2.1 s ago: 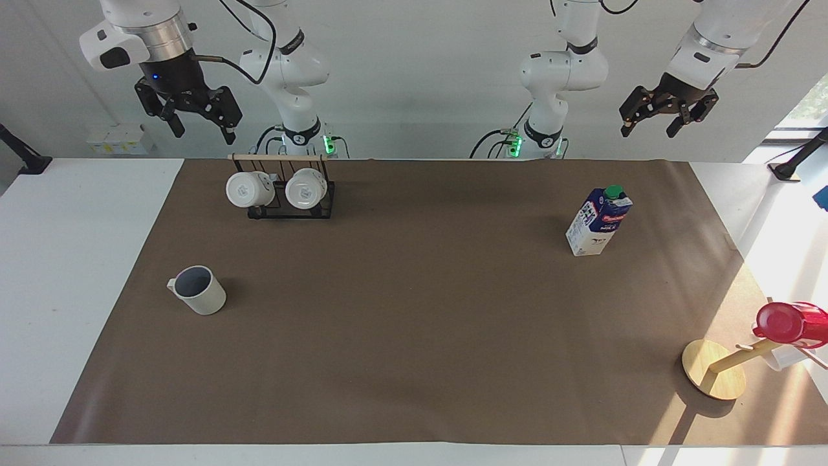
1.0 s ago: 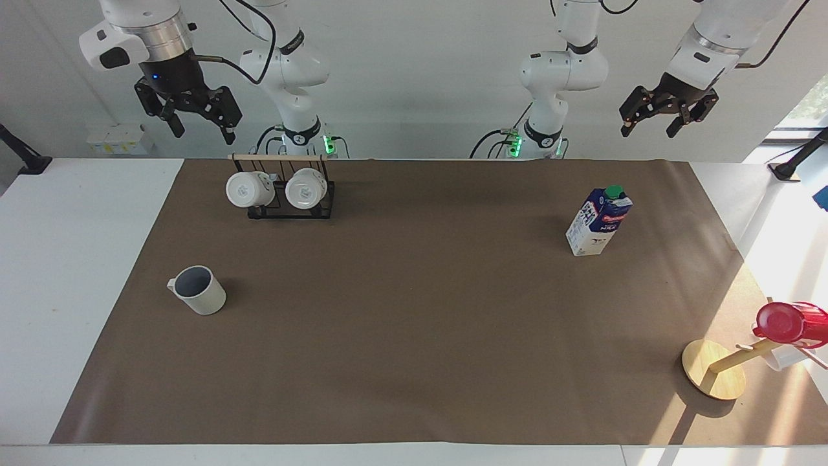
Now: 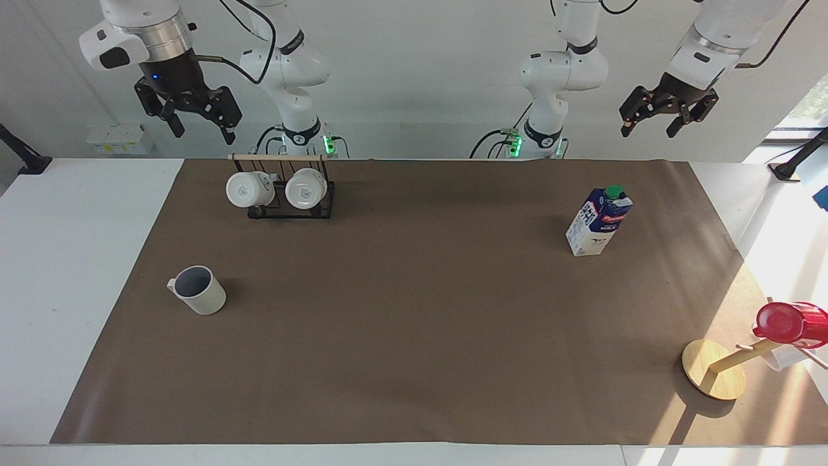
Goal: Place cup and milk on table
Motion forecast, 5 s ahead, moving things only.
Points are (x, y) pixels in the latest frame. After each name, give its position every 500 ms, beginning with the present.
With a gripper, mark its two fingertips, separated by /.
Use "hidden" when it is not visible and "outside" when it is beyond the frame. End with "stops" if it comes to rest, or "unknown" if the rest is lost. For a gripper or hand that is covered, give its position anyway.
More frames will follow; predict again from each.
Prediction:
robot's right gripper: (182, 134)/(229, 141) (182, 134)/(229, 141) (182, 134)/(229, 141) (182, 134)/(229, 141) (182, 134)/(229, 141) (182, 134)/(229, 141) (182, 134)/(229, 141) (175, 133)/(222, 141) (161, 139)/(207, 148) (167, 182)/(208, 192) (184, 234)/(223, 241)

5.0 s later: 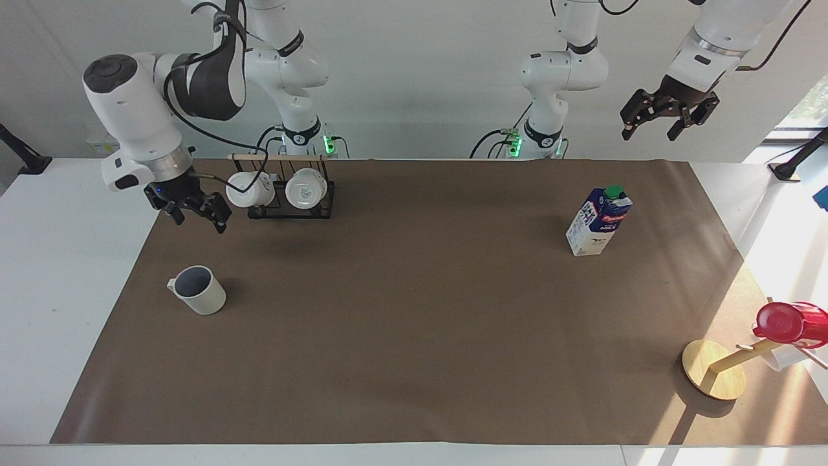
white mug with dark interior: (198, 290) (198, 290) (198, 290) (198, 290) (198, 290) (195, 293) (221, 285) (291, 268) (354, 249) (386, 241) (415, 238)
blue and white milk carton: (598, 221) (598, 221) (598, 221) (598, 221) (598, 221) (598, 220) (595, 214) (570, 209) (551, 207) stops
robot's left gripper: (626, 141)/(668, 142) (615, 166)/(654, 166) (602, 190)/(640, 192) (590, 200)/(626, 202) (589, 203)/(623, 205) (596, 205)/(617, 206) (598, 196)/(615, 195) (569, 191)/(585, 190) (550, 187)/(566, 186) stops
robot's right gripper: (184, 234)/(223, 241) (189, 262)/(228, 268) (189, 274)/(228, 278) (187, 284)/(226, 288) (196, 289)/(226, 291) (206, 291)/(208, 291) (233, 279)/(235, 280) (310, 266)/(312, 266) (374, 247)/(376, 247) (410, 237)/(412, 237) (443, 235)/(445, 235)

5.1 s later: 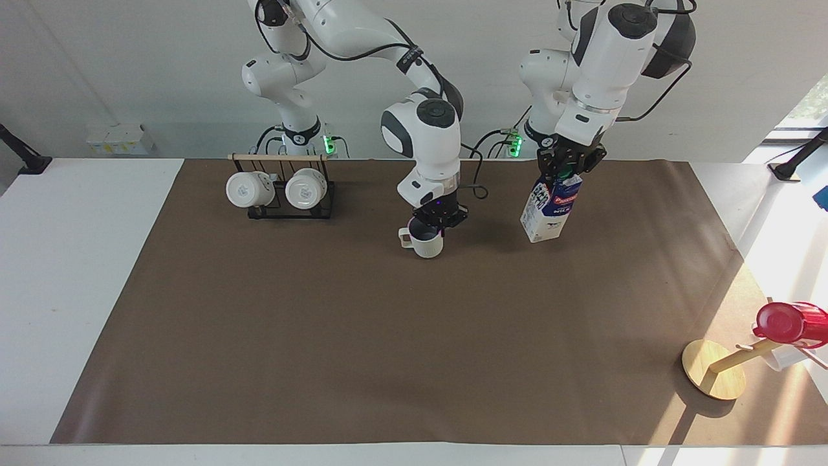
blue and white milk carton: (550, 207) (550, 207) (533, 203) (509, 211) (499, 216) (492, 217) stops
robot's left gripper: (550, 187)/(566, 185) (549, 187)/(565, 185) (526, 181)/(542, 181) (500, 198)/(516, 197) (492, 201)/(507, 200) (483, 204)/(498, 203) (478, 203)/(504, 202) (492, 180)/(529, 178) (574, 161)/(616, 164) (609, 152)/(653, 155) (615, 152)/(658, 154)
robot's right gripper: (446, 235)/(448, 235) (435, 232)/(463, 235) (365, 211)/(401, 220) (251, 185)/(289, 194) (210, 159)/(252, 165) (198, 146)/(244, 152) (192, 144)/(238, 149) stops

